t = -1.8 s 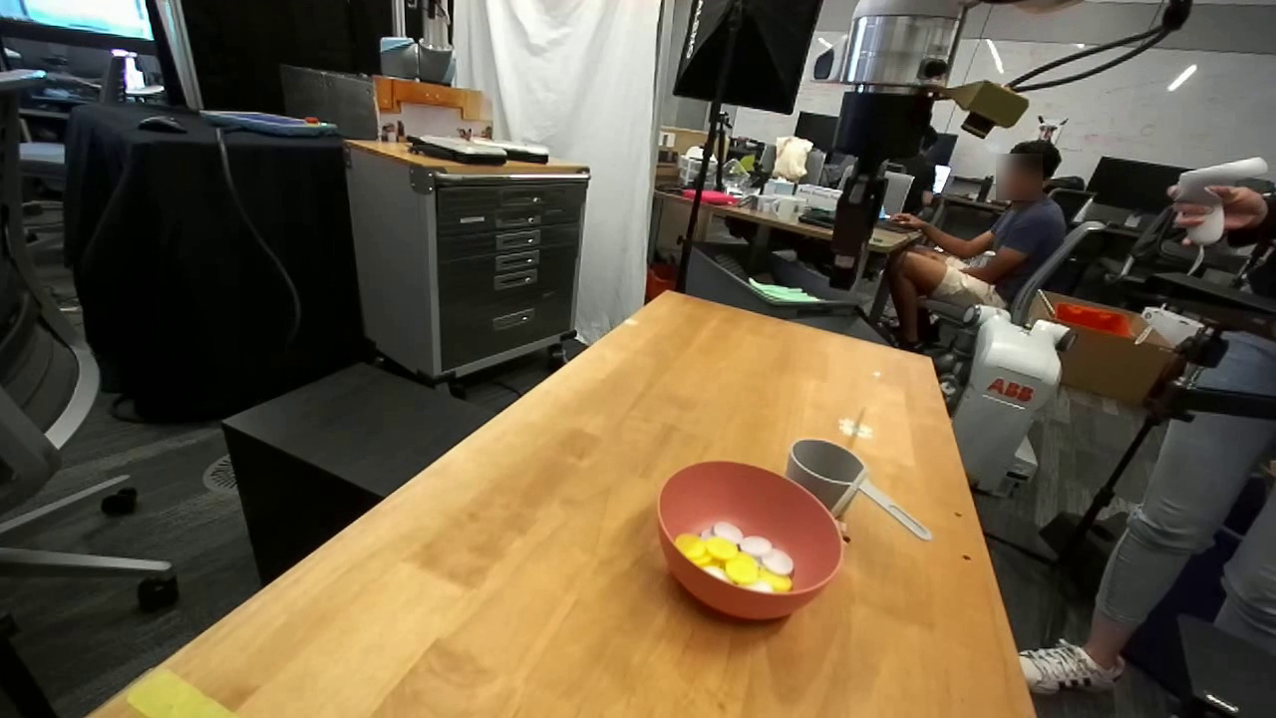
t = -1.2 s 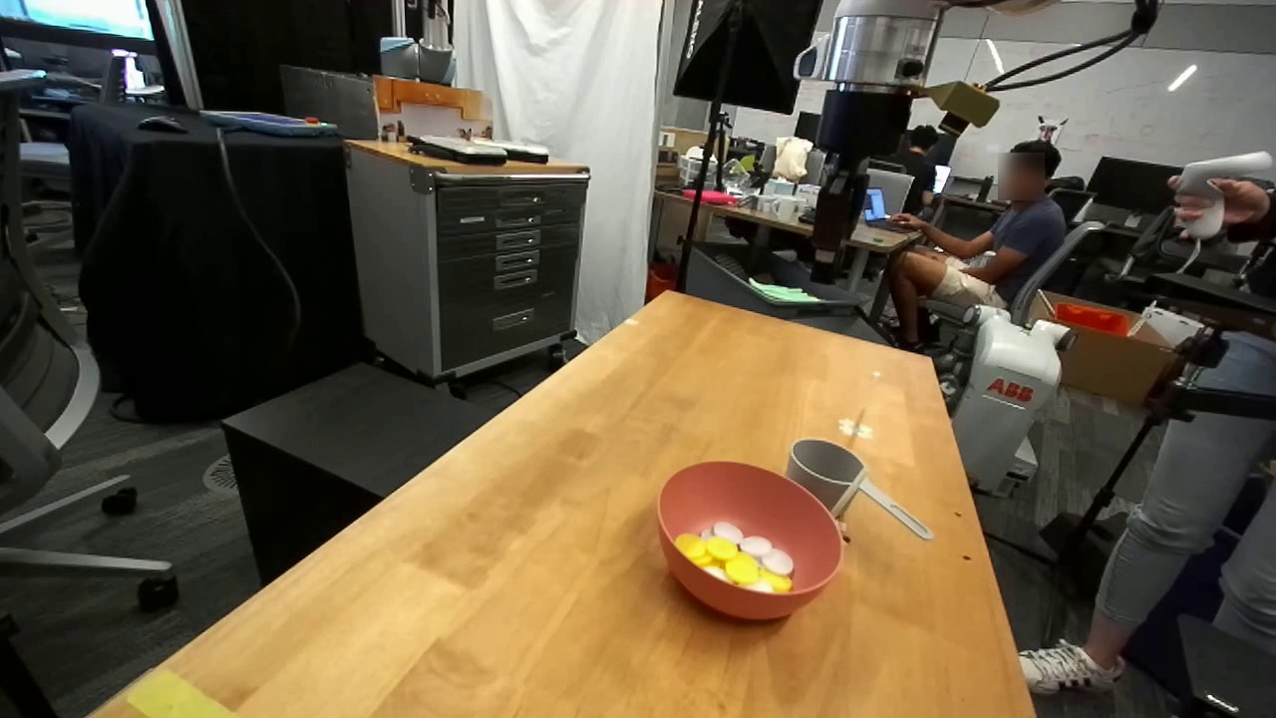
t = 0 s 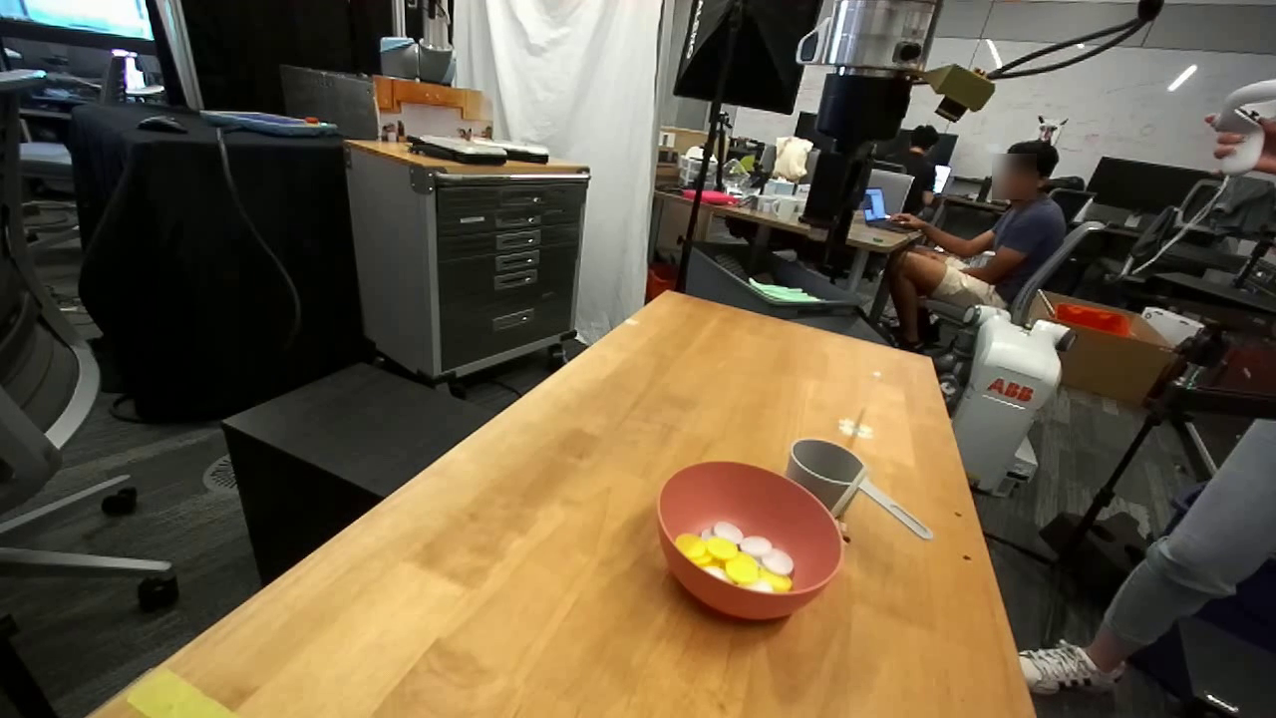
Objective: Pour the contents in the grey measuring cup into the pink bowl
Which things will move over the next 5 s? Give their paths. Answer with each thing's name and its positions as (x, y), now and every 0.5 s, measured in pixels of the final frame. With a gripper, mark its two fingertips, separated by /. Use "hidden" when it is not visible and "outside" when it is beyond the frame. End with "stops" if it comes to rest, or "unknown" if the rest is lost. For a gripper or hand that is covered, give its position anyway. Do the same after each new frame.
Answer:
grey measuring cup: (835, 483) (835, 483) (835, 483) (835, 483) (835, 483) (835, 483) (835, 483) (835, 483) (832, 471) (827, 452) (812, 437)
gripper: (836, 244)/(817, 263) (865, 308)/(839, 330) (915, 400)/(898, 437) (950, 453)/(937, 504) (943, 463)/(921, 511) (943, 490)/(921, 534) (941, 504)/(923, 541) (928, 514)/(920, 528) (921, 506)/(914, 517) (912, 485)/(905, 496) (900, 461)/(894, 473)

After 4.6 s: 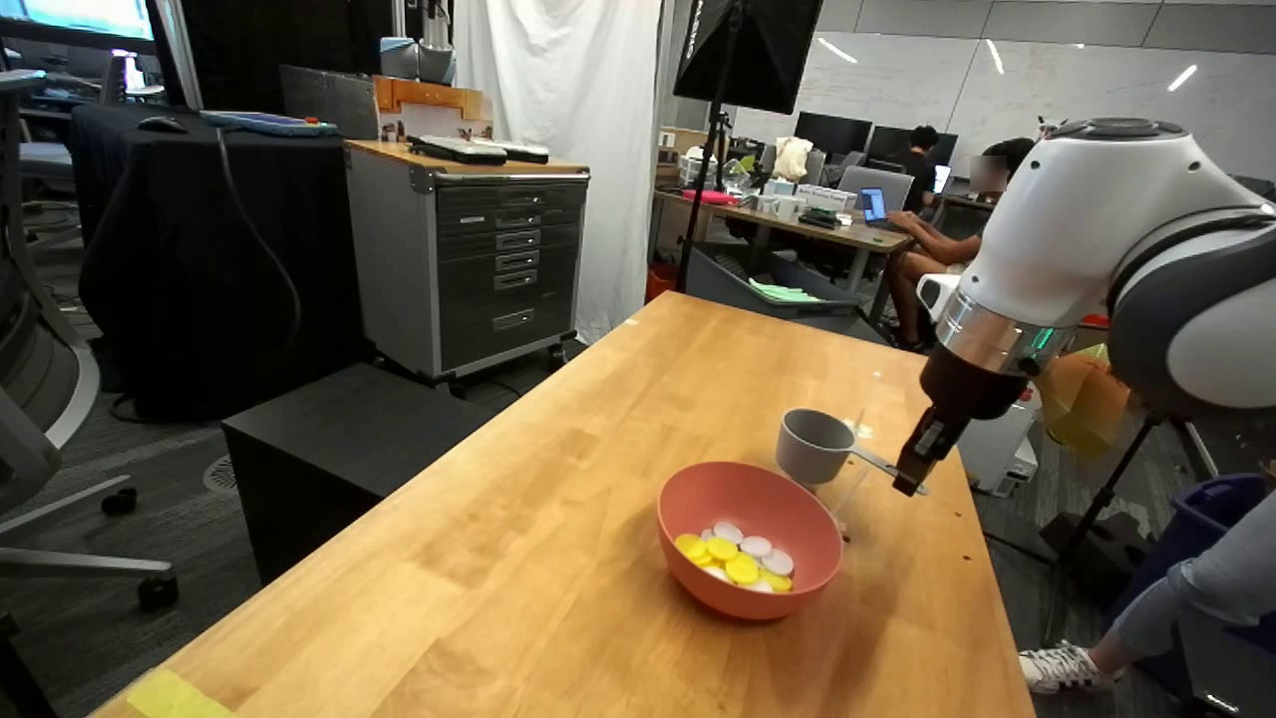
grey measuring cup: (825, 449) (809, 434) (794, 427) (804, 419) (814, 411) (822, 403) (823, 393) (818, 387) (816, 382) (824, 366) (822, 362)
yellow plastic chip: hidden hidden hidden hidden hidden (792, 424) (795, 413) (790, 402) (786, 389) (794, 371) (794, 364)
gripper: (910, 479)/(903, 489) (896, 461)/(890, 474) (886, 453)/(881, 468) (900, 410)/(895, 427) (918, 424)/(912, 444) (923, 430)/(917, 452) (925, 413)/(918, 435) (920, 399)/(912, 420) (916, 386)/(908, 407) (929, 368)/(920, 387) (934, 363)/(924, 381)

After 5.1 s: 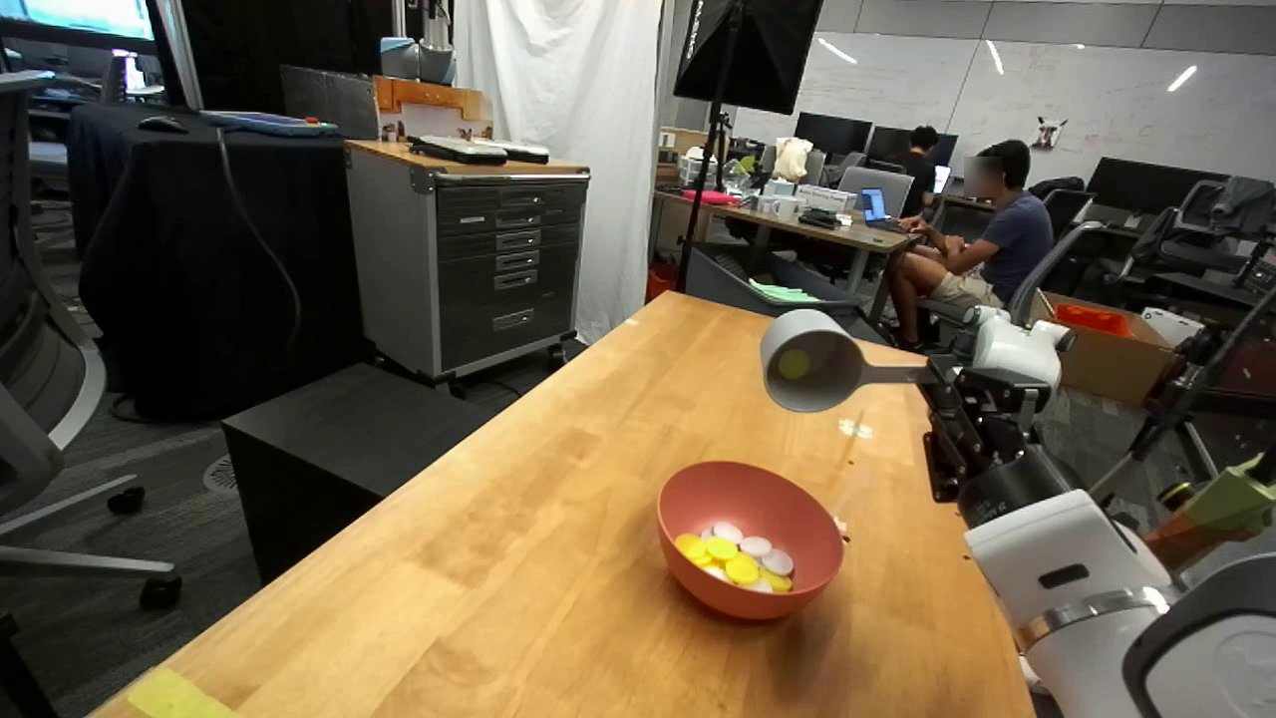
grey measuring cup: (821, 361) (813, 362) (809, 371) (808, 393) (815, 408) (835, 411) (856, 413) (844, 436) (825, 447) (807, 453) (801, 457)
yellow plastic chip: (794, 363) (773, 447) (748, 562) stops
gripper: (932, 363)/(922, 381) (925, 360)/(915, 377) (923, 369)/(913, 384) (910, 397)/(903, 413) (906, 406)/(901, 423) (921, 425)/(917, 444) (949, 422)/(944, 439) (935, 448)/(929, 462) (897, 478)/(888, 489) (888, 480)/(879, 489) (894, 465)/(871, 489)

